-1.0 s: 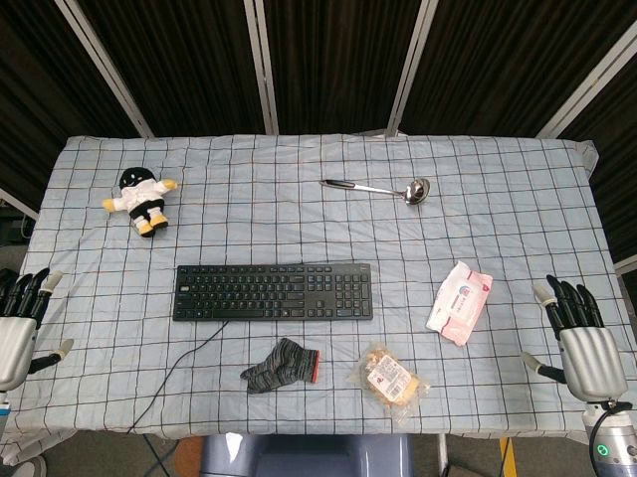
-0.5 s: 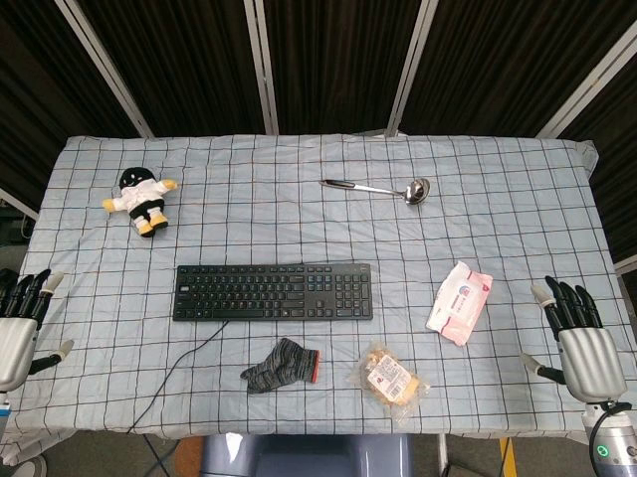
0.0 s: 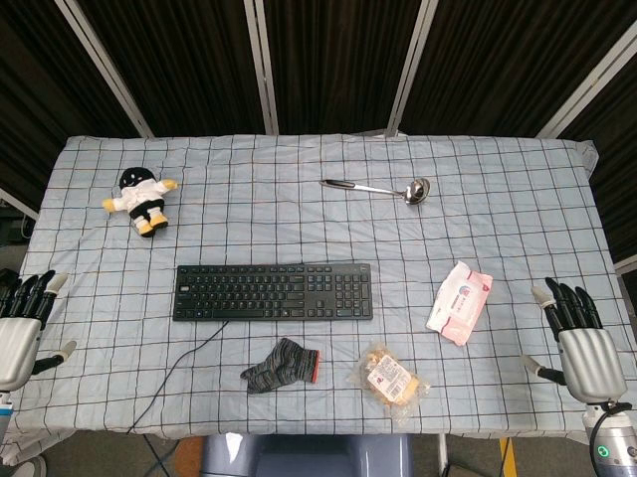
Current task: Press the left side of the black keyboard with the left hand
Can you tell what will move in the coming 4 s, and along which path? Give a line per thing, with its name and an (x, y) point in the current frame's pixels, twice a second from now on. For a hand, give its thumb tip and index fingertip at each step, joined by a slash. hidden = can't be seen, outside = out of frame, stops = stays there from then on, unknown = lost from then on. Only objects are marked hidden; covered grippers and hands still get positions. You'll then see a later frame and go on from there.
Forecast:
left robot hand: (75, 343)/(66, 275) (87, 320)/(99, 269) (139, 311)/(158, 270) (182, 311)/(204, 275) (200, 312)/(218, 276) (206, 310)/(224, 278) (208, 312)/(225, 279) (204, 312)/(221, 276) (183, 313)/(201, 267)
right robot hand: (523, 357)/(533, 288) (518, 362)/(524, 294) stops

